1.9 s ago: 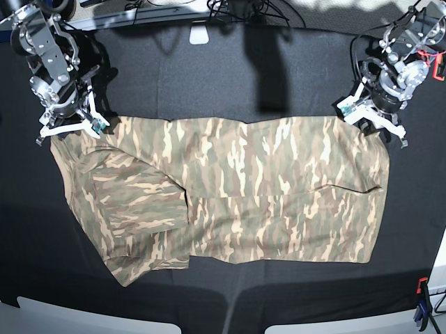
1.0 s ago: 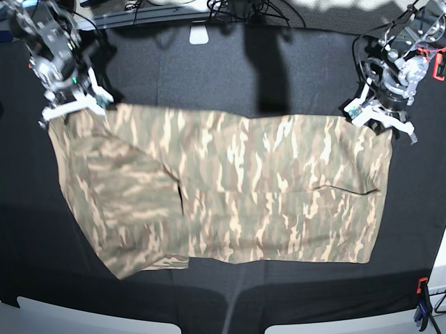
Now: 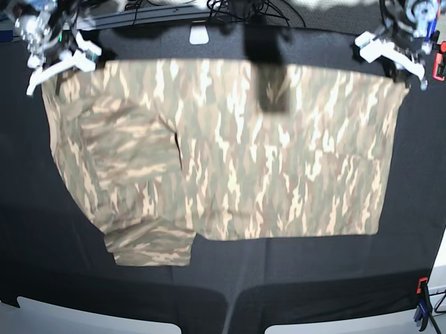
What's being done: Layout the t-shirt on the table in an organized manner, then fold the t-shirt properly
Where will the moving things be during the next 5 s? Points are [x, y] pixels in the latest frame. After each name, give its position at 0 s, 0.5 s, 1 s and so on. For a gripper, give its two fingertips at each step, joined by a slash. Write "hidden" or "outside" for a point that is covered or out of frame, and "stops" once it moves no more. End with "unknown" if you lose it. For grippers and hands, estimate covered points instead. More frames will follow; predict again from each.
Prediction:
camouflage t-shirt: [215, 154] [214, 138] [217, 133] stops
robot's left gripper: [399, 82]/[399, 81] [399, 67]/[399, 66] [399, 55]/[399, 54] [429, 58]/[423, 44] [434, 146]/[423, 133] [397, 226]/[382, 217] [390, 213]/[376, 214] [389, 200]/[377, 204] [372, 205]/[371, 205] stops
robot's right gripper: [54, 70]/[54, 70] [45, 46]/[45, 47] [45, 41]/[45, 41] [41, 60]/[32, 73] [65, 115]/[50, 124] [100, 141]/[82, 146] [117, 137]/[99, 141] [116, 133]/[97, 137] [113, 138]/[95, 142] [104, 200]/[91, 200] [108, 219]/[99, 226]

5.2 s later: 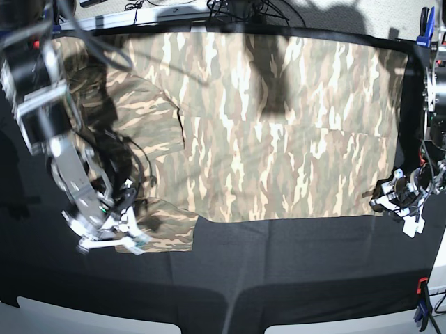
camouflage t-shirt: [217, 133] [217, 133] [217, 133] [218, 132] [219, 132] [220, 131] [217, 125] [215, 112] [215, 106] stops
robot's left gripper: [372, 205]/[371, 205] [372, 205]/[371, 205] [372, 205]/[371, 205] [372, 205]/[371, 205] [367, 204]/[367, 204] [372, 217]/[371, 217] [376, 193]/[376, 193] [377, 160]/[377, 159] [374, 136]/[374, 136] stops
robot's right gripper: [118, 212]/[110, 224] [114, 203]/[115, 219] [106, 221]/[108, 237] [106, 222]/[106, 223] [104, 223]/[104, 223] [88, 227]/[88, 228] [91, 214]/[91, 214] [86, 166]/[86, 166] [94, 125]/[93, 125] [129, 131]/[119, 146] [73, 203]/[55, 203]

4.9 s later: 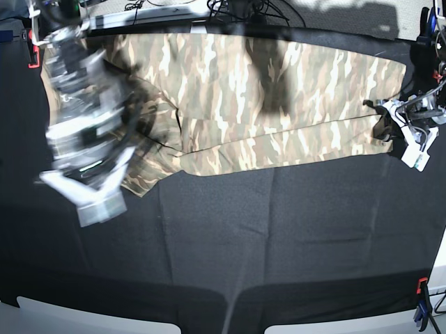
robot's left gripper: [374, 136]/[374, 136] [371, 136]/[371, 136] [365, 135]/[365, 135] stops
robot's right gripper: [92, 198]/[73, 200] [74, 159]/[61, 157] [81, 173]/[70, 171] [91, 158]/[80, 156] [93, 158]/[92, 158] [90, 179]/[90, 179] [100, 166]/[85, 168] [98, 172]/[83, 176] [94, 179]/[78, 183] [92, 157]/[77, 162] [86, 152]/[71, 157]

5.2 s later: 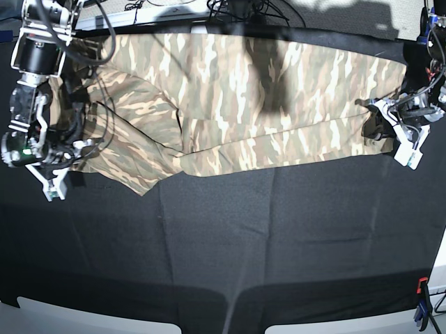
robot's right gripper: [82, 152]/[67, 157] [99, 154]/[85, 158] [70, 152]/[55, 156] [82, 170]/[67, 173] [90, 171]/[75, 176] [103, 156]/[90, 161] [109, 163]/[96, 166] [64, 155]/[53, 151] [77, 143]/[67, 141] [78, 150]/[68, 148] [77, 156]/[66, 154]

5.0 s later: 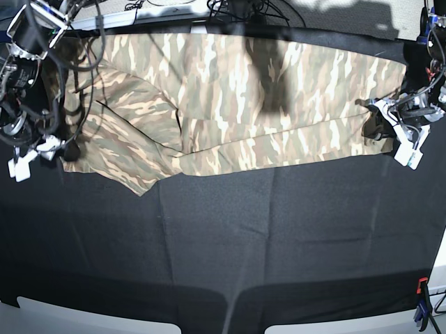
robot's right gripper: [77, 156]/[66, 154] [93, 156]/[81, 154] [85, 160]/[85, 160] [98, 156]/[98, 156] [106, 126]/[105, 126] [80, 76]/[80, 77] [60, 99]/[60, 99] [65, 144]/[50, 148] [124, 148]/[110, 153] [135, 150]/[126, 155] [133, 154]/[131, 155]

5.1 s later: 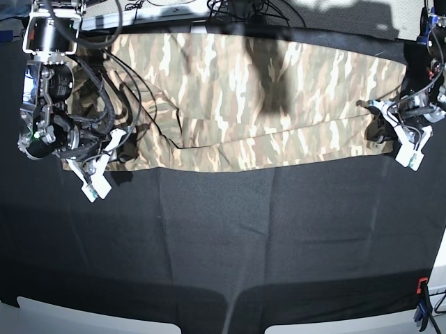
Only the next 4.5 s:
robot's left gripper: [368, 138]/[368, 138] [366, 135]/[365, 134] [364, 139]/[364, 139] [360, 144]/[359, 144] [360, 144]/[359, 144] [360, 144]/[359, 144] [360, 144]/[359, 143] [362, 142]/[362, 142] [362, 143]/[362, 142] [381, 152]/[381, 152]
robot's right gripper: [132, 154]/[132, 154] [150, 122]/[149, 122] [143, 97]/[143, 97] [103, 148]/[88, 152] [126, 142]/[112, 146] [135, 137]/[128, 139] [130, 143]/[130, 143] [140, 130]/[140, 130] [147, 75]/[147, 76] [130, 79]/[129, 79]

